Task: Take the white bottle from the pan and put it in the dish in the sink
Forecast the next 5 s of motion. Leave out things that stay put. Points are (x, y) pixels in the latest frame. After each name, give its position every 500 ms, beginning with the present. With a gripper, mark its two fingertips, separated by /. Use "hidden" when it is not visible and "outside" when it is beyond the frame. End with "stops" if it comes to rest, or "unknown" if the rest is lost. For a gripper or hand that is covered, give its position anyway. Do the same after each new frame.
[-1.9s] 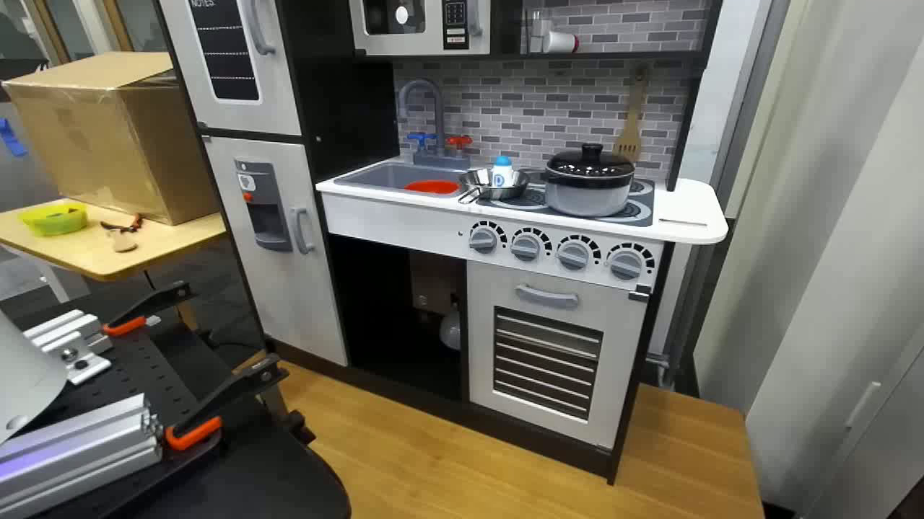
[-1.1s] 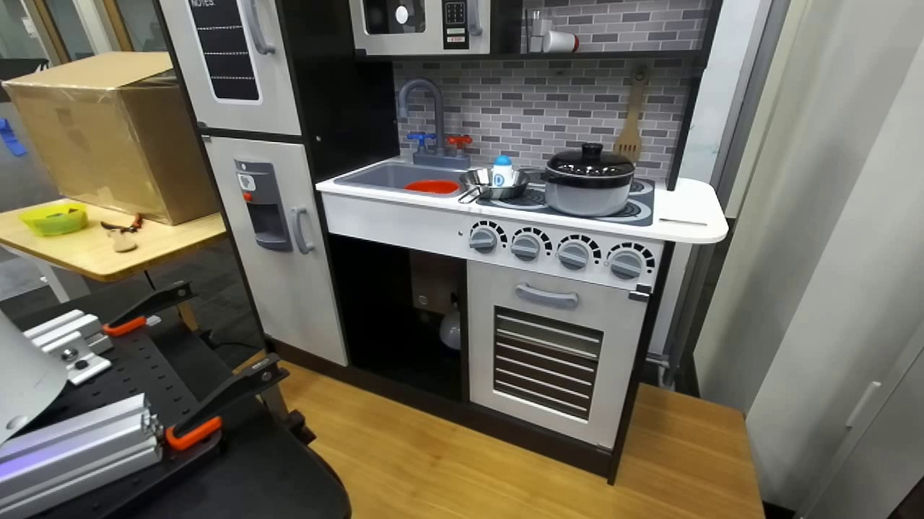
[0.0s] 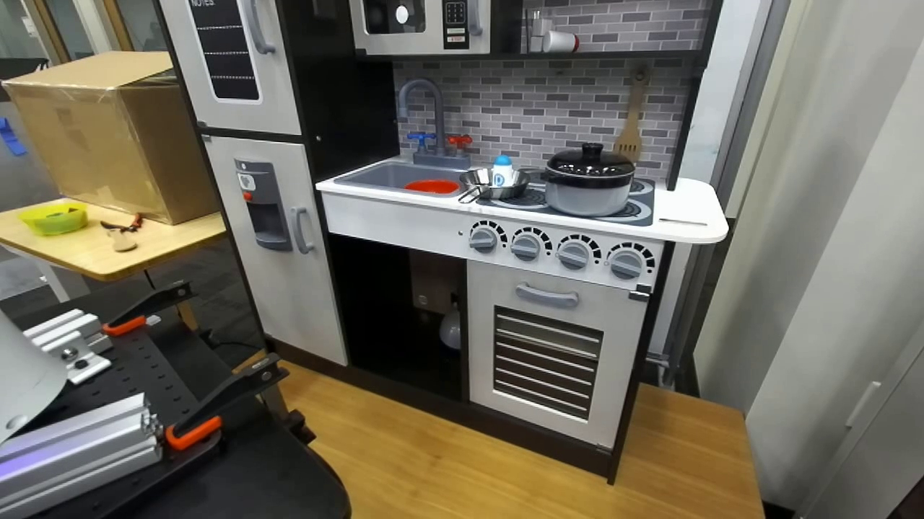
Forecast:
black two-finger gripper: outside (375, 40)/(433, 37) (397, 61)/(454, 58) (404, 70)/(461, 66) (411, 79)/(467, 75) (422, 92)/(478, 88) (434, 104)/(488, 101) (441, 111)/(494, 109) (449, 122)/(500, 122) (458, 136)/(507, 138) (470, 146)/(519, 147)

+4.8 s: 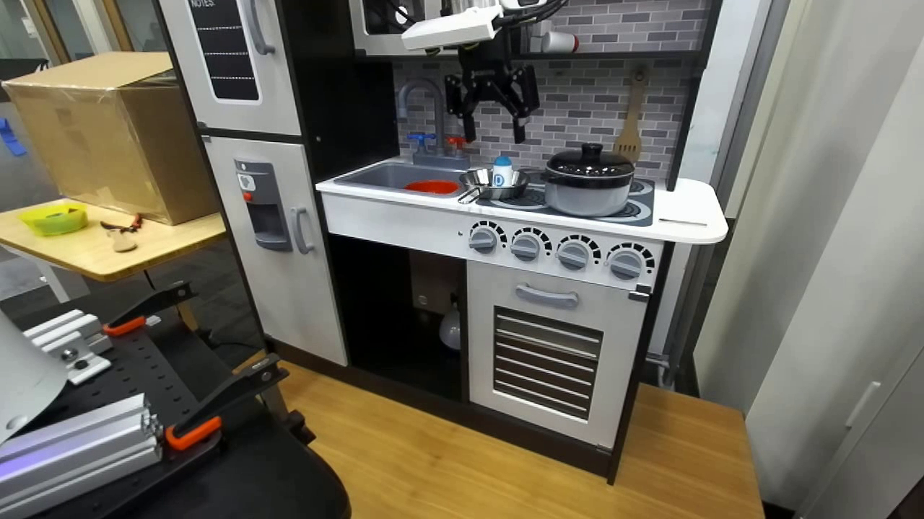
white bottle with blue cap: (502, 174) (502, 174) (502, 174) (502, 174) (503, 174) (503, 174) (504, 173) (500, 161) (488, 143) (461, 128) (428, 128)
black two-finger gripper: (471, 141)/(520, 143) (468, 153)/(518, 154) (466, 161)/(516, 162) (469, 167)/(519, 168) (476, 170)/(520, 170) (483, 171)/(517, 171) (491, 171)/(515, 171) (489, 159)/(510, 159) (475, 140)/(496, 140) (449, 125)/(470, 125) (416, 124)/(436, 126)

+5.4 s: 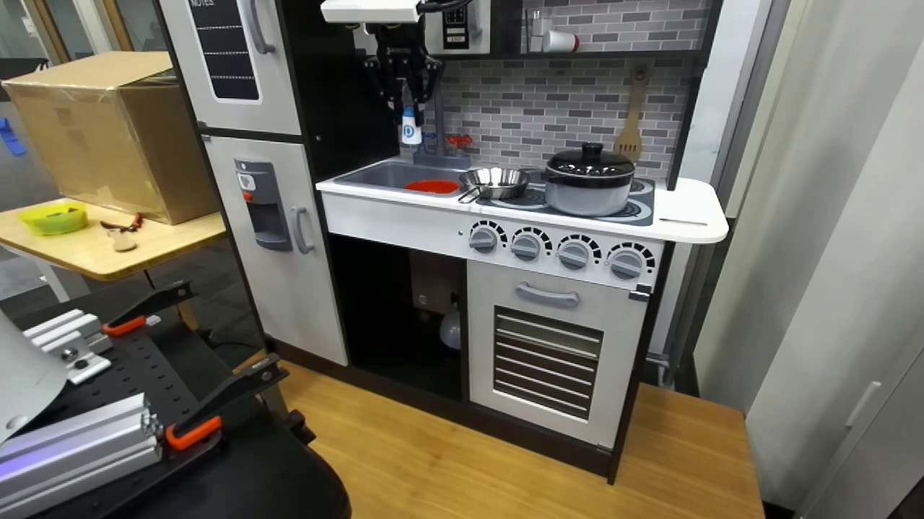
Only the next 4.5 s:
white bottle with blue cap: (411, 128) (413, 157) (423, 167) (434, 172) (433, 172) (422, 170) hidden hidden hidden hidden
black two-finger gripper: (400, 123)/(420, 127) (404, 151)/(423, 155) (413, 165)/(433, 168) (424, 169)/(443, 173) (422, 169)/(441, 173) (409, 165)/(429, 170) (400, 158)/(437, 168) (402, 149)/(449, 157) (398, 99)/(450, 102) (370, 59)/(424, 61)

